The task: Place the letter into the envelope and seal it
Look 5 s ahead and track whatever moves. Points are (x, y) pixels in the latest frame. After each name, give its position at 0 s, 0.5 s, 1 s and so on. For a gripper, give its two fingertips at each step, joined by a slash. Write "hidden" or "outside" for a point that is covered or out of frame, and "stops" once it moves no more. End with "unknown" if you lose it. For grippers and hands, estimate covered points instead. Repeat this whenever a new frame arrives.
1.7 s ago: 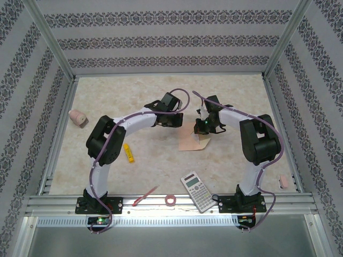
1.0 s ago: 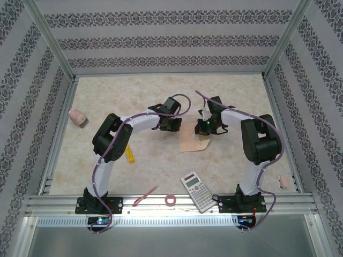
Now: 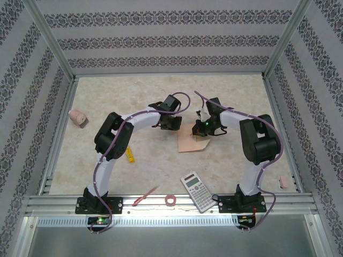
robot's left gripper: (177, 128)/(177, 128) (177, 128)/(177, 128) (177, 128)/(177, 128) (177, 128)/(177, 128) (176, 122)/(176, 123) (155, 104)/(159, 105) (120, 130)/(133, 128) (112, 156)/(131, 150) (119, 155)/(136, 149) (123, 154)/(134, 150) (122, 154)/(132, 151)
robot's right gripper: (193, 134)/(193, 134) (193, 134)/(196, 134) (197, 128)/(204, 129) (203, 127)/(203, 127) (208, 121)/(208, 121) (203, 119)/(204, 120) (176, 119)/(185, 121) (161, 123)/(177, 125) (161, 122)/(176, 124) (163, 120)/(178, 123) (163, 120)/(178, 123)

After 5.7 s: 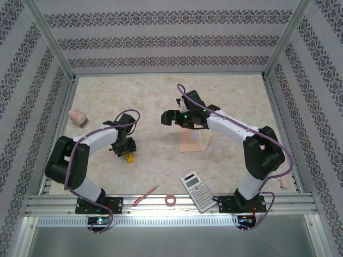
yellow glue stick: (128, 154) (131, 149) (133, 144) (146, 129) (158, 115) stops
robot's left gripper: (125, 154)/(132, 152) (125, 155)/(131, 153) (133, 143)/(136, 143) (154, 116)/(156, 117) (159, 113)/(160, 115) (158, 114)/(160, 116) stops
robot's right gripper: (163, 121)/(179, 124) (164, 121)/(179, 125) (171, 115)/(186, 118) (185, 96)/(192, 101) (168, 104)/(174, 106) (161, 104)/(168, 106) (159, 106)/(164, 107) stops

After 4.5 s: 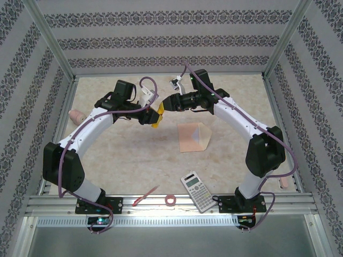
yellow glue stick: (158, 117) (158, 117) (158, 117) (158, 117) (158, 117) (158, 117) (158, 118) (156, 123) stops
yellow glue cap: (161, 108) (161, 109) (160, 108) (160, 108) (161, 108) (161, 108) (162, 107) (168, 101) hidden hidden hidden
robot's left gripper: (159, 116)/(161, 118) (159, 116)/(161, 118) (159, 116)/(161, 117) (160, 116)/(161, 117) (160, 116)/(161, 118) (160, 116)/(162, 118) (159, 116)/(161, 117) (155, 124)/(157, 125) (155, 124)/(157, 125) (156, 121)/(158, 123) (157, 121)/(159, 123)
robot's right gripper: (160, 107)/(163, 108) (160, 108)/(163, 108) (159, 110)/(162, 110) (159, 110)/(164, 109) (160, 108)/(163, 108) (161, 108)/(163, 108) (162, 107)/(163, 107) (171, 97)/(172, 97) (199, 105)/(201, 106) (227, 136)/(229, 137) (233, 148)/(235, 150)

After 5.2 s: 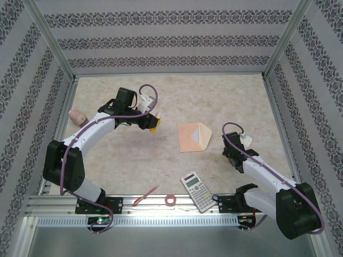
yellow glue stick: (155, 123) (155, 123) (156, 123) (157, 119) (161, 112) (164, 104) (167, 96) (168, 92) (168, 91) (166, 91) (164, 93)
robot's left gripper: (157, 121)/(159, 122) (157, 121)/(159, 123) (157, 122)/(159, 123) (159, 116)/(161, 117) (165, 108)/(166, 109) (166, 104)/(167, 106) (170, 92)/(170, 93) (170, 88)/(170, 89) (169, 88)/(169, 88) (166, 88)/(167, 88) (164, 91)/(165, 91)
robot's right gripper: (233, 149)/(235, 151) (231, 149)/(236, 152) (228, 147)/(238, 154) (231, 118)/(248, 129) (207, 107)/(222, 114) (191, 101)/(199, 104) (177, 104)/(182, 104) (172, 103)/(177, 103) (166, 102)/(171, 100) (160, 107)/(170, 103) (165, 105)/(173, 102)

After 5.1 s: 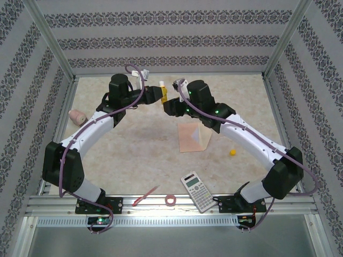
yellow glue stick: (163, 93) (164, 93) (163, 93) (164, 90) (166, 86) (166, 84) (166, 89) (157, 86) (153, 88) (155, 91) (157, 90)
robot's left gripper: (164, 91)/(166, 91) (164, 91)/(166, 91) (164, 90)/(166, 90) (165, 87)/(167, 87) (168, 84)/(168, 84) (169, 81)/(168, 82) (168, 86)/(167, 87) (154, 81)/(157, 81) (152, 88)/(155, 87) (154, 89)/(156, 88) (156, 88)/(159, 88)
robot's right gripper: (164, 104)/(172, 102) (162, 105)/(168, 103) (161, 104)/(164, 103) (163, 100)/(165, 100) (165, 97)/(166, 97) (167, 96)/(167, 95) (171, 94)/(172, 91) (166, 103)/(178, 99) (157, 105)/(170, 102) (152, 104)/(162, 101) (152, 103)/(159, 102)

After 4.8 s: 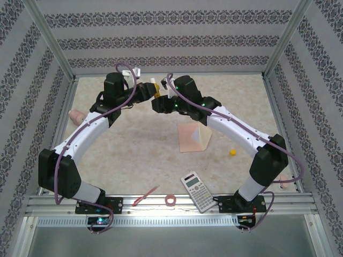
yellow glue stick: (156, 90) (158, 89) (161, 87) (162, 78) (161, 76) (162, 80) (162, 84) (156, 84) (150, 84) (148, 85) (151, 86)
robot's left gripper: (156, 89)/(158, 88) (157, 89)/(159, 88) (162, 85)/(163, 85) (164, 76)/(164, 77) (164, 75)/(163, 77) (164, 79)/(162, 81) (165, 82)/(163, 85) (158, 73)/(158, 75) (147, 80)/(150, 80) (148, 84)/(150, 83) (151, 85)/(153, 85)
robot's right gripper: (152, 104)/(159, 102) (154, 103)/(157, 102) (157, 100)/(160, 99) (160, 93)/(161, 92) (160, 93)/(159, 92) (160, 98)/(158, 96) (160, 98)/(158, 95) (166, 99)/(172, 95) (166, 98)/(183, 93) (154, 102)/(169, 98) (147, 102)/(158, 99)

